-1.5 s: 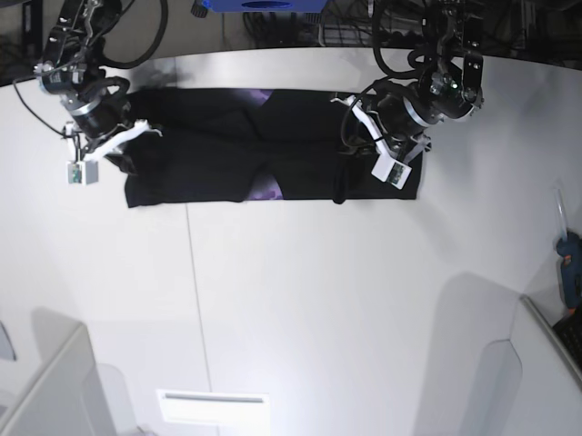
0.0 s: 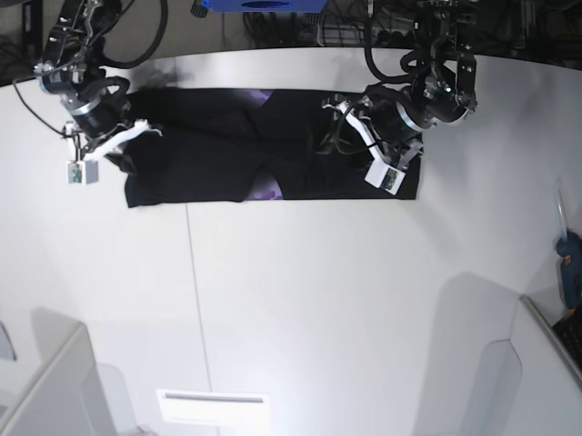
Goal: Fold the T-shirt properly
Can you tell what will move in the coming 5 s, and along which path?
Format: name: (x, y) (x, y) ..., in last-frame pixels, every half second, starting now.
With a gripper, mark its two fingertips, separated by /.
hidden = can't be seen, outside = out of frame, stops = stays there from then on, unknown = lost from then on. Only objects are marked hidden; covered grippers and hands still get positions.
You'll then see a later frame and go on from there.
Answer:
black T-shirt with sun print: (272, 145) (272, 145) (272, 145) (272, 145) (272, 145) (258, 154) (251, 165) (269, 170) (289, 170) (298, 171) (303, 171)
robot's left gripper: (347, 164)/(317, 150) (364, 175)/(364, 175) (488, 156)/(488, 156) (482, 143)/(481, 143) (440, 146)/(440, 146) (404, 159)/(404, 159) (360, 172)/(360, 172) (362, 171)/(362, 171) (368, 171)/(367, 170) (369, 169)/(369, 169) (381, 162)/(381, 162)
robot's right gripper: (132, 178)/(132, 178) (137, 175)/(137, 175) (132, 180)/(111, 169) (148, 164)/(128, 153) (170, 162)/(149, 153) (150, 162)/(147, 160) (148, 194)/(144, 193) (216, 194)/(212, 193) (266, 198)/(262, 197) (298, 189)/(294, 189) (305, 197)/(301, 196)

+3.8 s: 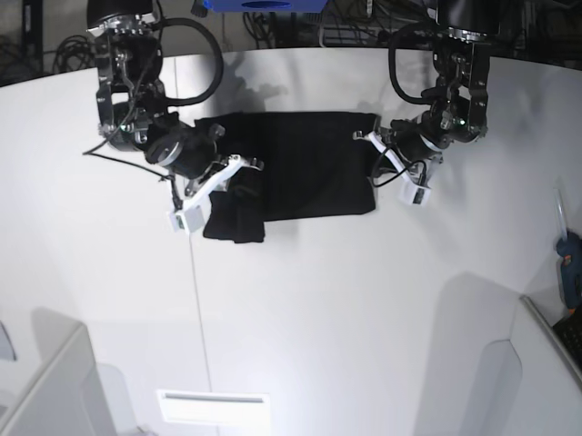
black T-shirt with sun print: (286, 170) (294, 170) (303, 171) (304, 170) stops
robot's left gripper: (367, 171)/(367, 171) (368, 171)/(368, 171) (372, 165)/(372, 165) (436, 154)/(436, 153) (473, 140)/(473, 140) (473, 139)/(472, 139) (482, 143)/(482, 143) (517, 148)/(517, 148) (511, 148)/(511, 148) (510, 140)/(510, 140) (509, 140)/(509, 140)
robot's right gripper: (251, 197)/(247, 196) (290, 198)/(286, 197) (294, 202)/(290, 201) (301, 197)/(297, 197) (301, 198)/(297, 198) (306, 193)/(302, 192) (317, 194)/(293, 187) (369, 175)/(342, 176) (428, 143)/(402, 158) (297, 184)/(297, 184) (347, 135)/(346, 135)

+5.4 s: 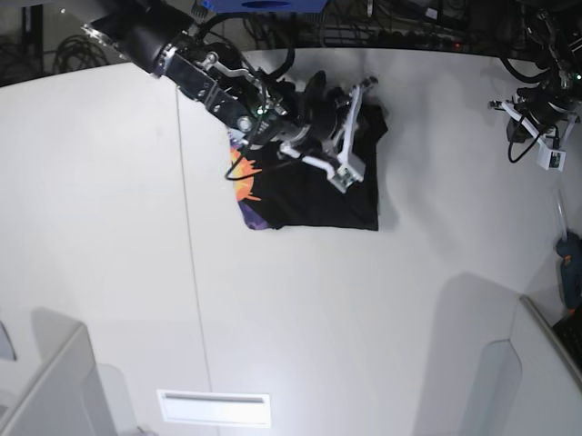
black T-shirt with sun print: (306, 166) (306, 166) (306, 166) (306, 166) (306, 166) (304, 162) (292, 143) (291, 134) (283, 141) (267, 146) (260, 146)
robot's left gripper: (509, 140)/(509, 140) (497, 145)/(497, 145) (494, 153)/(480, 152) (429, 179)/(396, 170) (382, 172)/(352, 169) (353, 165)/(346, 164) (333, 167)/(327, 162) (314, 182)/(314, 174) (292, 191)/(293, 183) (272, 193)/(273, 185) (264, 193)/(266, 185)
robot's right gripper: (366, 128)/(365, 128) (355, 193)/(355, 193) (384, 186)/(384, 186) (287, 207)/(287, 207) (279, 200)/(279, 201) (224, 198)/(224, 198) (154, 165)/(154, 164) (137, 139)/(137, 139) (148, 128)/(148, 128) (149, 128)/(149, 128) (152, 121)/(152, 121)

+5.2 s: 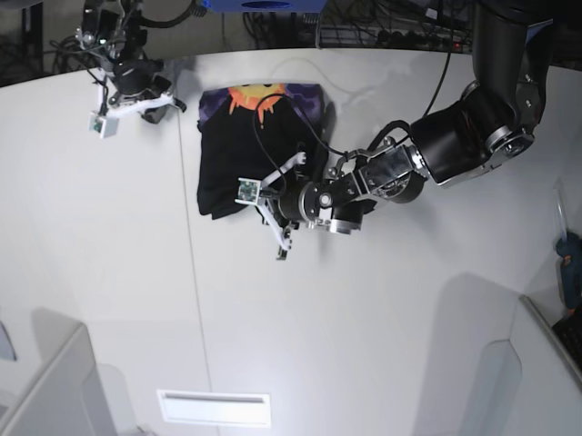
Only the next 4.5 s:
robot's left gripper: (264, 194)/(266, 187) (257, 234)/(269, 189) (255, 288)/(252, 271) (292, 164)/(292, 163) (306, 119)/(306, 119) (349, 97)/(349, 96) (369, 28)/(369, 27) outside outside outside
robot's right gripper: (152, 125)/(151, 125) (152, 126)/(152, 125) (149, 129)/(149, 129) (202, 138)/(202, 138) (209, 123)/(209, 123) (176, 90)/(176, 90) (180, 19)/(180, 19) outside outside outside

